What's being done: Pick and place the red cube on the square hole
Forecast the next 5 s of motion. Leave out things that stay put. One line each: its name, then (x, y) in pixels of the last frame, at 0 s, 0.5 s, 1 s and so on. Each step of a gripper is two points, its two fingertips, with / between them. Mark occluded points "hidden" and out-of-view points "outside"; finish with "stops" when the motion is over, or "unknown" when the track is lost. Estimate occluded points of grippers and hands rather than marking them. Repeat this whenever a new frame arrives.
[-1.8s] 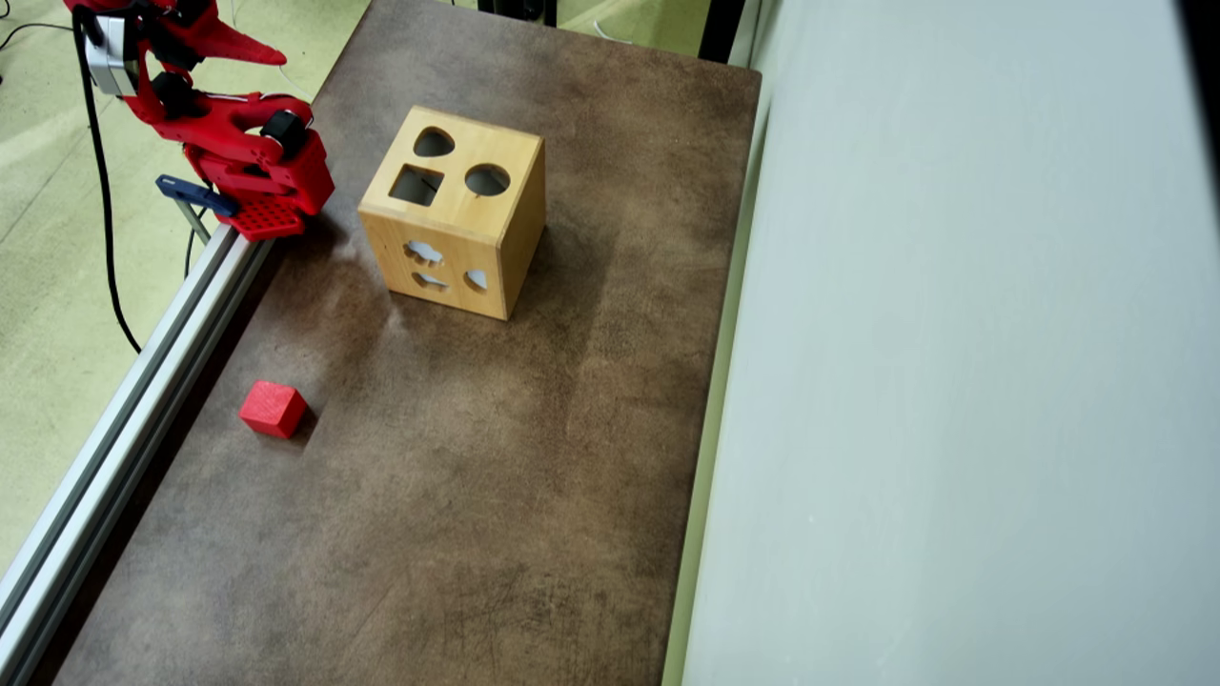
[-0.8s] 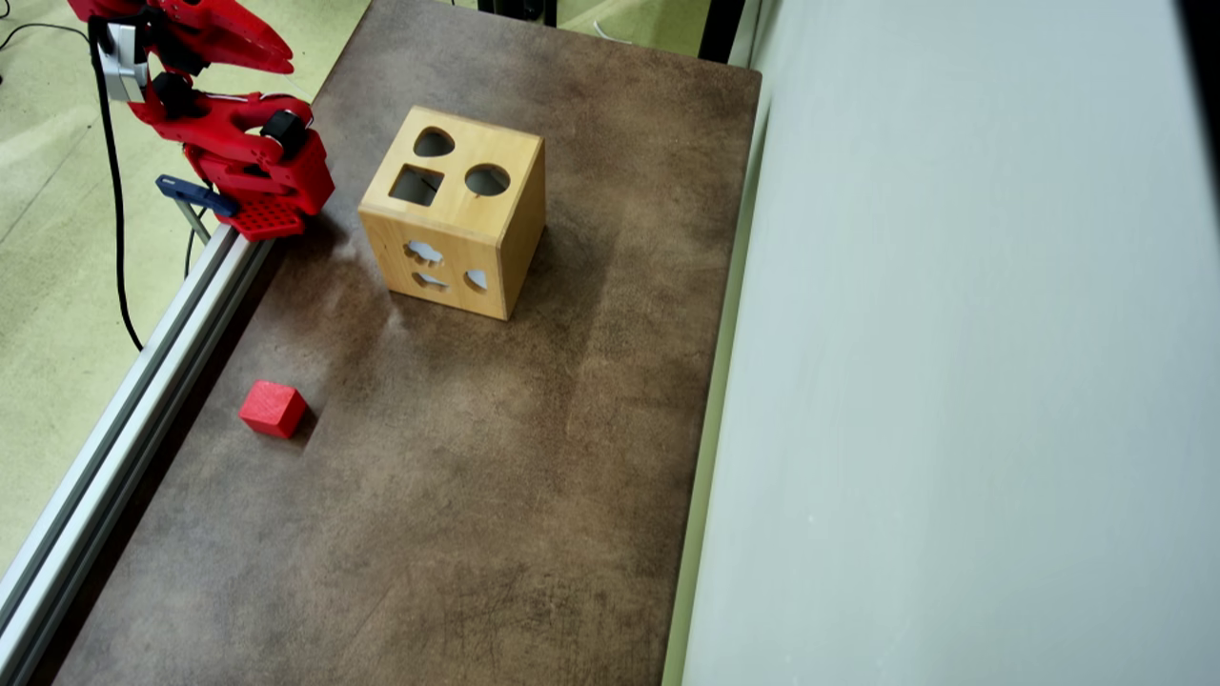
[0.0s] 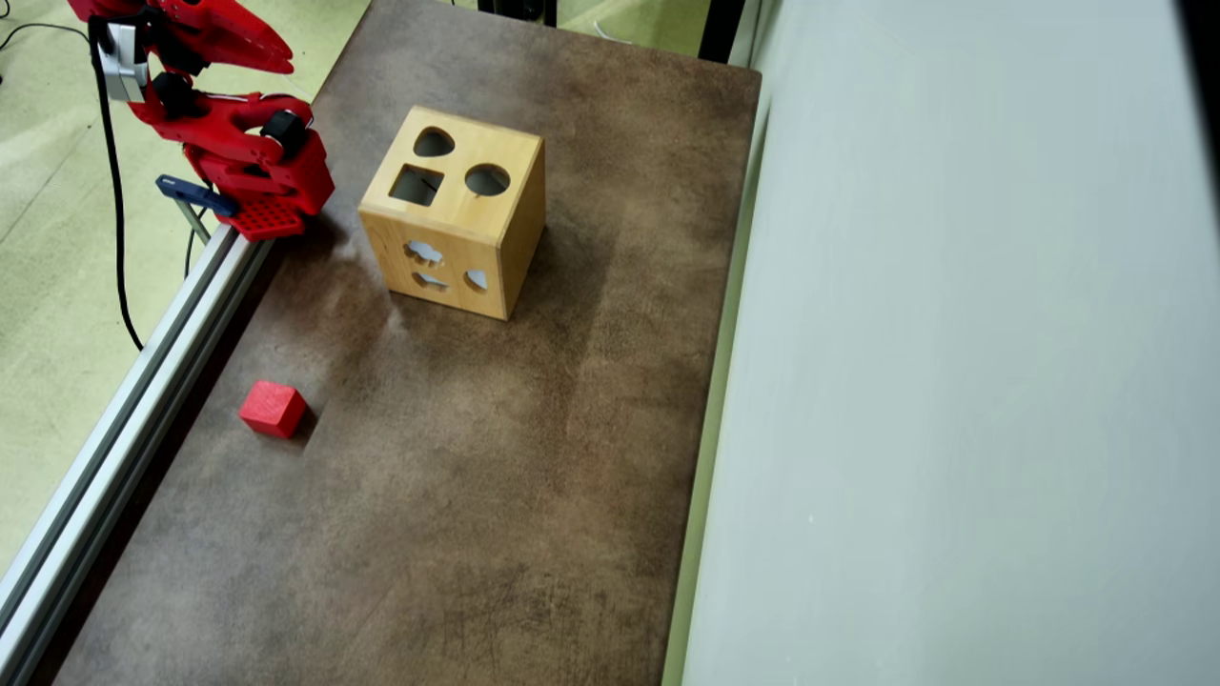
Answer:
gripper: (301, 70)/(301, 75) (306, 74)/(306, 79) (340, 80)/(337, 83) (310, 174)/(302, 175) (262, 283)/(254, 280) (280, 345)/(272, 341) (236, 364)/(228, 361) (238, 370)/(229, 367) (249, 392)/(237, 385) (247, 390)/(185, 356) (252, 390)/(190, 356)

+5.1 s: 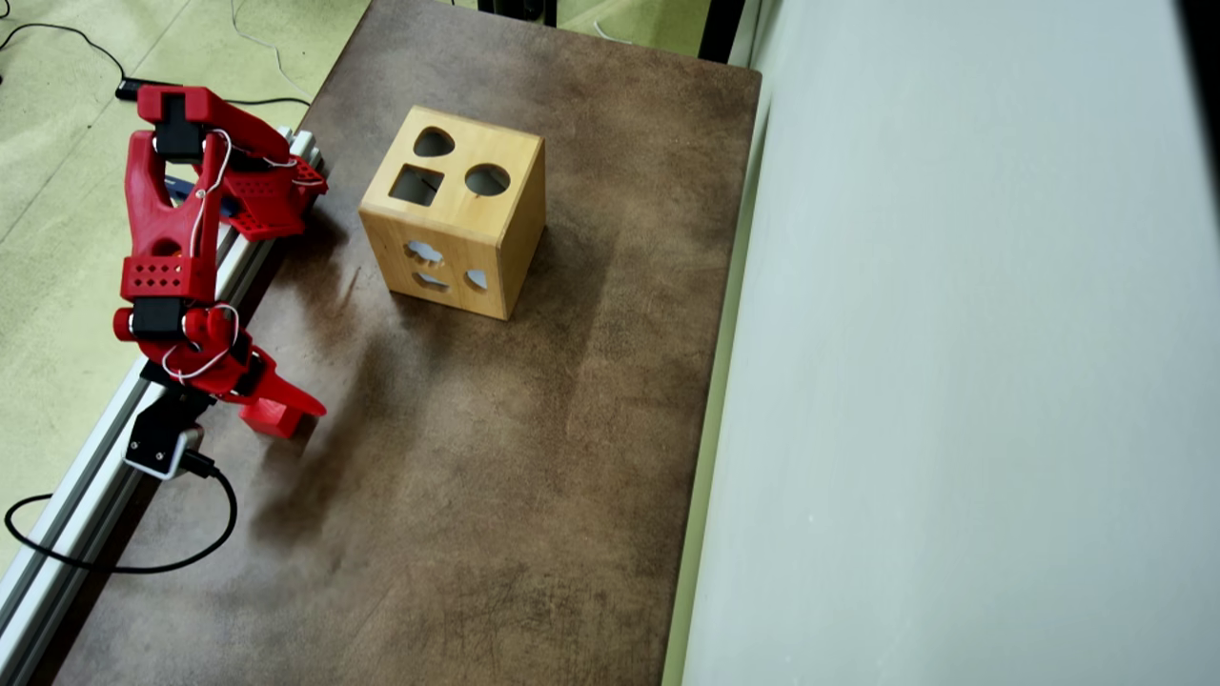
red cube: (273, 410) (273, 410) (273, 410) (273, 410) (273, 410) (273, 410) (257, 412) (229, 401) (254, 331) (316, 237) (374, 175)
gripper: (254, 389)/(195, 357) (262, 386)/(201, 359) (263, 404)/(203, 377) (269, 403)/(220, 381) (269, 403)/(221, 381) (270, 403)/(244, 391) (262, 407)/(237, 396) (229, 409)/(205, 396) (254, 327)/(234, 310) (315, 245)/(294, 234) (378, 186)/(356, 182)

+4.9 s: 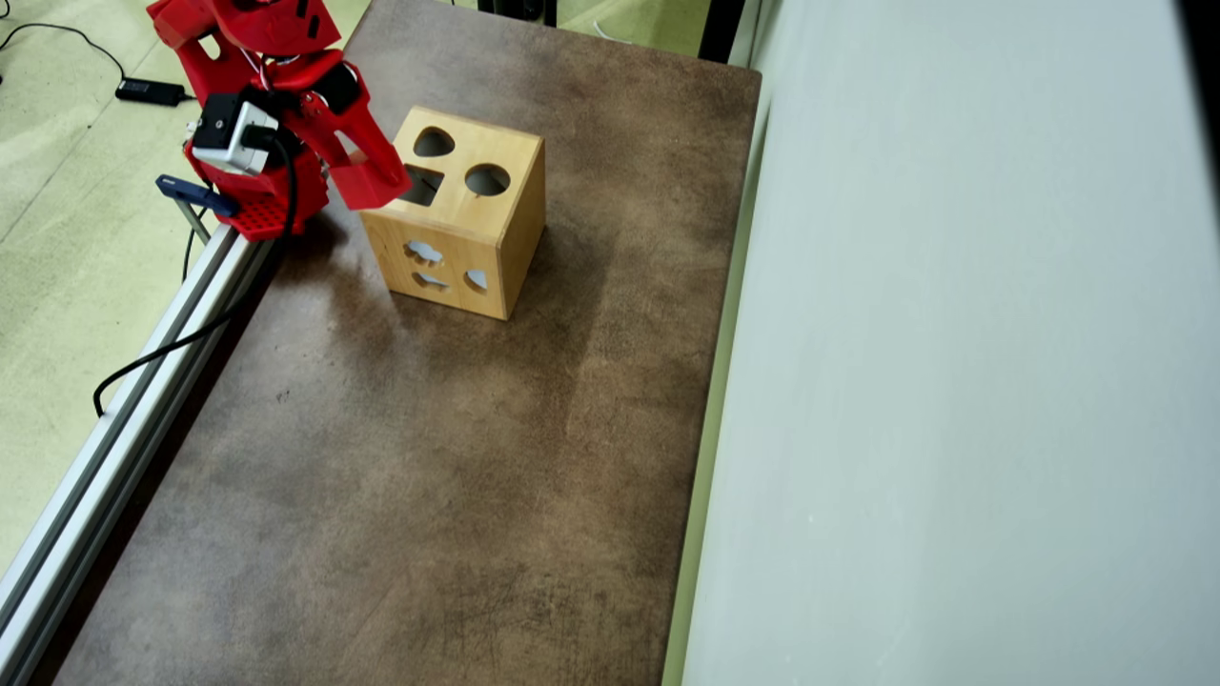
red cube: (370, 177) (389, 164) (397, 137) (405, 110) (408, 123) (408, 133) (406, 140) (411, 152) (416, 168) (417, 177) (417, 179)
gripper: (370, 193)/(349, 189) (389, 178)/(367, 174) (378, 159)/(358, 159) (403, 126)/(383, 128) (407, 142)/(384, 139) (407, 144)/(383, 140) (403, 151)/(379, 146) (408, 163)/(383, 155) (410, 170)/(385, 160) (406, 177)/(381, 167) (405, 182)/(379, 170)

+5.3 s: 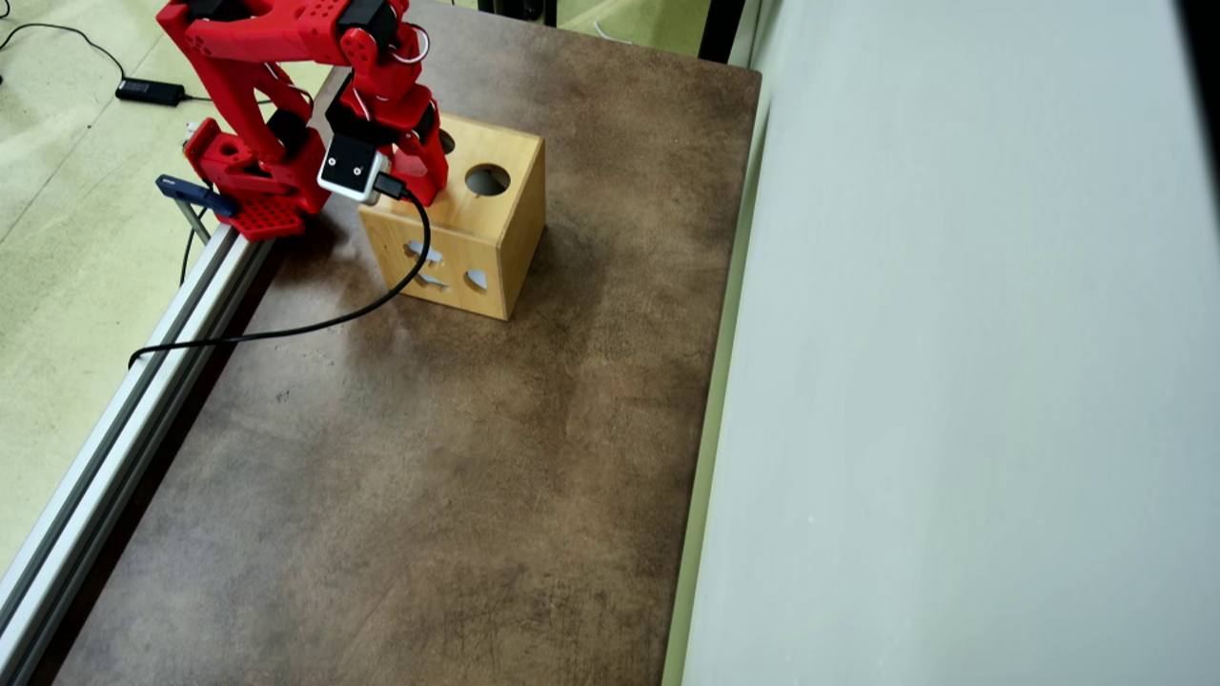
gripper: (405, 185)/(380, 173) (405, 185)/(379, 173) (405, 185)/(379, 173) (405, 186)/(359, 162) (401, 164)/(302, 122) (401, 164)/(302, 122) (401, 164)/(302, 122) (393, 147)/(299, 119) (367, 111)/(293, 115) (332, 37)/(299, 88) outside/(269, 54)

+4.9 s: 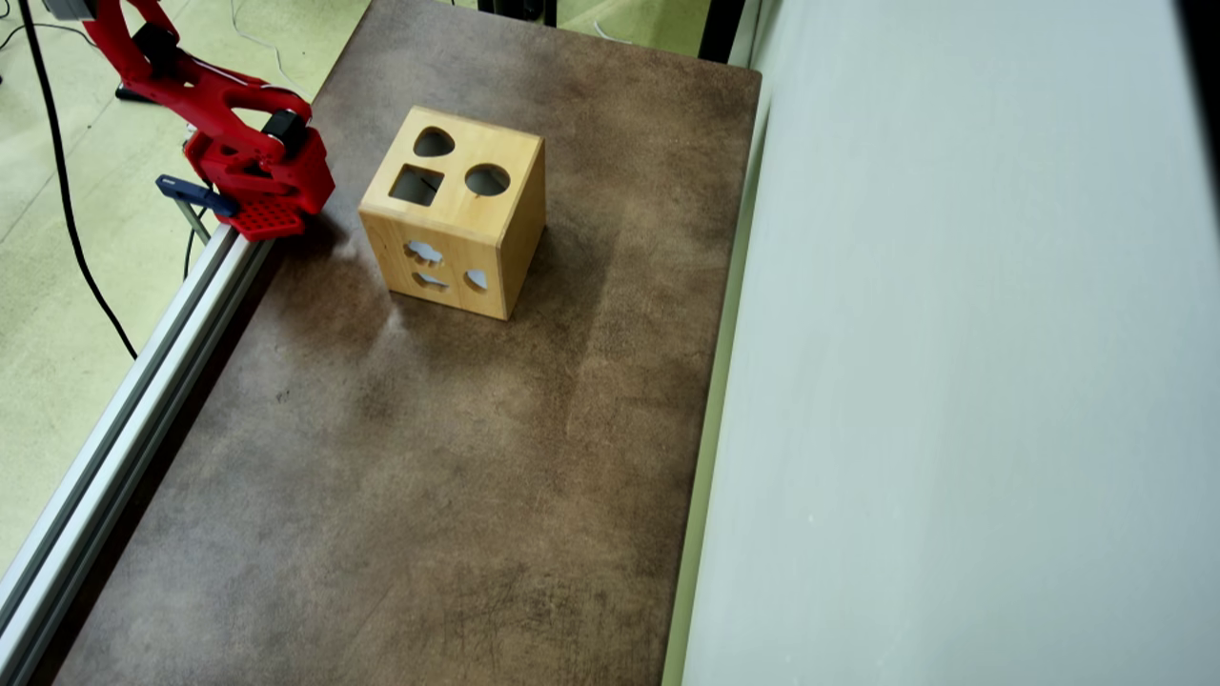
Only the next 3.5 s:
gripper: outside/(277, 57) outside/(259, 50) outside/(248, 21) outside outside (257, 19)/(257, 19) (290, 53)/(290, 53) (290, 53)/(290, 53)

